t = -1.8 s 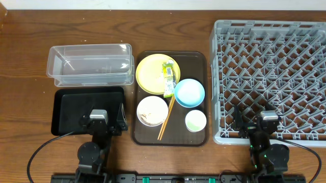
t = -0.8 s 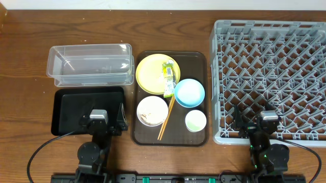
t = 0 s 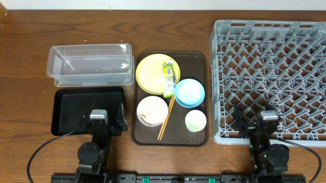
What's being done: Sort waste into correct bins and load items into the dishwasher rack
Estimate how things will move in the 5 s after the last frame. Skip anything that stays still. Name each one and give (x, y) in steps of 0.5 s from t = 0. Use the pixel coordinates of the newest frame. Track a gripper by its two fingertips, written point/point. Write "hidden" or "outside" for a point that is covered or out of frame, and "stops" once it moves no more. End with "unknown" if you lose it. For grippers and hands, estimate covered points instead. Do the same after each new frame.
yellow-green snack wrapper: (169, 79) (169, 79) (169, 79) (169, 79) (169, 79) (169, 79) (169, 79) (168, 79) (149, 65) (119, 64) (110, 69)
robot's left gripper: (95, 103)/(121, 104) (97, 106)/(122, 105) (98, 103)/(124, 101) (104, 100)/(130, 98) (130, 71)/(153, 72) (158, 75)/(176, 78) (160, 81)/(175, 83) (167, 84)/(169, 84) (159, 73)/(159, 73) (108, 54)/(109, 54) (105, 58)/(114, 52)
robot's right gripper: (236, 105)/(264, 103) (236, 106)/(263, 104) (237, 99)/(265, 98) (237, 95)/(265, 95) stops

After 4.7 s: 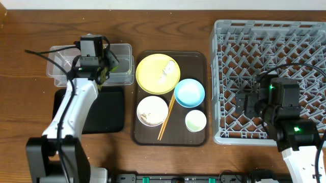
yellow-green snack wrapper: (108, 70) (112, 68) (113, 68) (113, 68) (113, 68) (113, 68) (114, 67) stops
crumpled white tissue: (167, 71) (167, 71) (167, 71) (167, 71) hidden hidden hidden hidden (108, 75) stops
robot's left gripper: (104, 59)/(109, 55) (118, 57)/(127, 53) (156, 65)/(170, 68) (160, 76)/(166, 77) (162, 71)/(162, 71) (132, 48)/(133, 48) (91, 57)/(99, 55) (99, 63)/(113, 61) (149, 95)/(161, 95) (164, 114)/(172, 114) (167, 114)/(168, 114)

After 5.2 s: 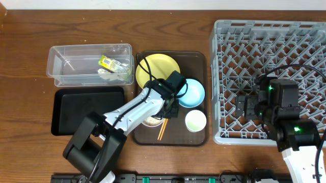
white bowl: (152, 111) (152, 111) (151, 111) (150, 114) (148, 113) (129, 103) (121, 101) (113, 100) (106, 99) (99, 97) (95, 95)
rice grains: (152, 115) (151, 115) (151, 115) (149, 118) (148, 117) (129, 107) (119, 111) (109, 115) (101, 118) (100, 117) (99, 116)
robot's left gripper: (167, 114)/(167, 114) (166, 114)/(168, 114) (164, 114)/(167, 115) (163, 117)/(164, 117) (163, 114)/(163, 114) (146, 100)/(146, 100) (120, 95)/(120, 95) (111, 89)/(111, 88) (100, 89)/(100, 89) (89, 87)/(89, 87) (88, 85)/(87, 85)

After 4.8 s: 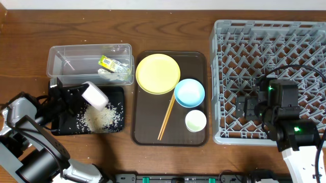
white bowl: (95, 96) (94, 95) (93, 95) (93, 97) (121, 98) (146, 106) (149, 109) (149, 111) stops
robot's left gripper: (88, 85)/(87, 85) (89, 88)/(89, 87) (90, 89)/(90, 89) (90, 88)/(90, 88) (118, 93)/(118, 93) (161, 109)/(161, 109) (161, 113)/(162, 114) (155, 113)/(167, 118) (172, 107)/(185, 115) (169, 107)/(183, 114) (159, 107)/(172, 112)

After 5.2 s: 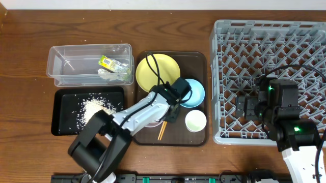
white bowl: (150, 112) hidden hidden (115, 96) (106, 91) (104, 92) (114, 96) (130, 102) (147, 108) (153, 111) (154, 110)
robot's left gripper: (160, 113)/(167, 116) (164, 108)/(165, 108) (142, 98)/(142, 98) (116, 89)/(116, 88) (99, 82)/(99, 82) (94, 82)/(93, 81) (125, 91)/(125, 90) (160, 111)/(160, 111) (162, 111)/(171, 114) (165, 101)/(178, 106) (182, 110)/(194, 117)

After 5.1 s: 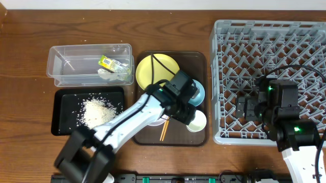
pale green cup: (196, 121) (192, 115) (187, 106) (187, 91) (187, 77) (190, 79) (191, 80) (191, 80) (199, 82) (238, 87) (271, 90)
robot's left gripper: (183, 113)/(194, 118) (185, 119)/(186, 120) (180, 103)/(181, 104) (177, 76)/(177, 76) (182, 81)/(182, 81) (186, 85)/(186, 85) (186, 85)/(186, 85) (186, 85)/(186, 84) (171, 92)/(178, 88) (136, 96)/(146, 94) (124, 95)/(136, 94)
robot's right gripper: (237, 100)/(265, 101) (237, 100)/(265, 101) (241, 93)/(270, 95) (209, 104)/(228, 96) (194, 88)/(203, 71) (194, 92)/(196, 75) (194, 91)/(196, 77) (194, 89)/(196, 78) (197, 88)/(204, 81) (243, 79)/(256, 80) (279, 102)/(295, 108)

